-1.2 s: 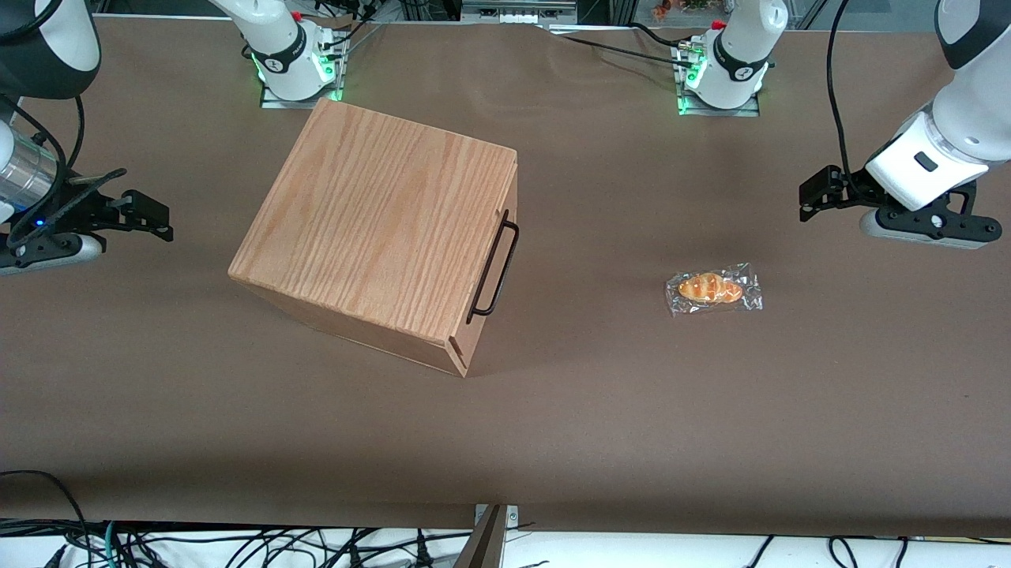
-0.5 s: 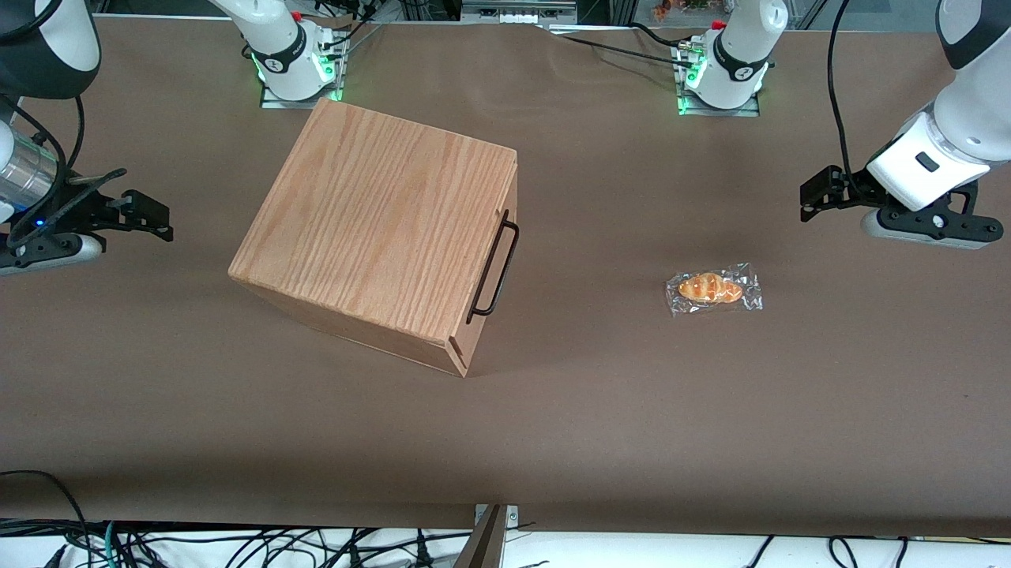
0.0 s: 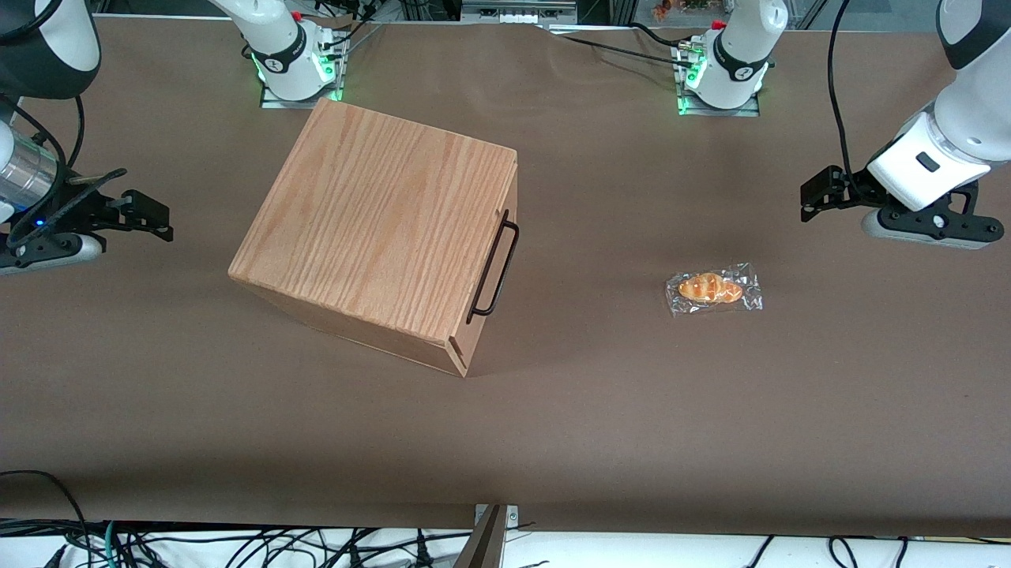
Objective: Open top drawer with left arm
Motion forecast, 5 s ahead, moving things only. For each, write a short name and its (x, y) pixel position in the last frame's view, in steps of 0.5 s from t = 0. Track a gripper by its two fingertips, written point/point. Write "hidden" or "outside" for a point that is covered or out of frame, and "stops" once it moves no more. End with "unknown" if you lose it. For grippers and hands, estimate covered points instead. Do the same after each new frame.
wooden top drawer with black handle: (411, 243) (411, 243) (411, 243) (411, 243) (411, 243) (411, 243) (411, 243) (413, 243) (415, 244) (418, 245) (430, 248)
gripper: (805, 216)/(868, 224) (805, 216)/(868, 224) (805, 216)/(869, 224) (774, 220)/(834, 231) (675, 214)/(732, 236) (564, 235)/(613, 263) (512, 263)/(556, 289) (498, 261)/(540, 287) (500, 268)/(542, 294) (503, 272)/(545, 297) (506, 275)/(549, 300)

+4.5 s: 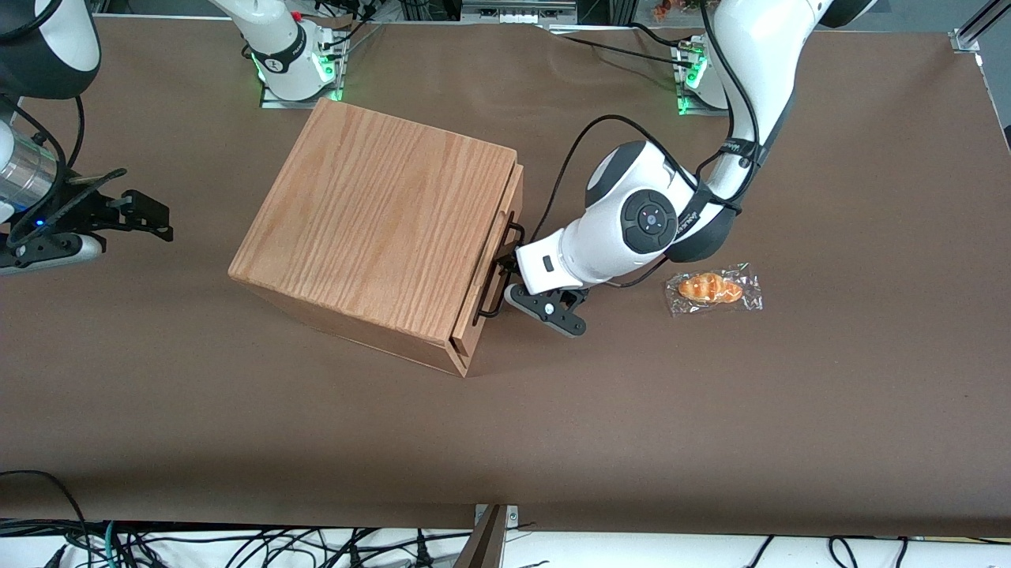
wooden top drawer with black handle: (417, 245) (430, 248) (442, 251) (455, 254) (474, 259) (492, 263) (507, 267) stops
gripper: (503, 272)/(545, 297) (506, 275)/(548, 300) (518, 284)/(561, 309) (538, 293)/(580, 315) (550, 294)/(593, 315) (570, 297)/(612, 318) (590, 303)/(631, 324) (592, 298)/(633, 320) (591, 279)/(633, 303) (632, 272)/(677, 296) (713, 282)/(767, 303)

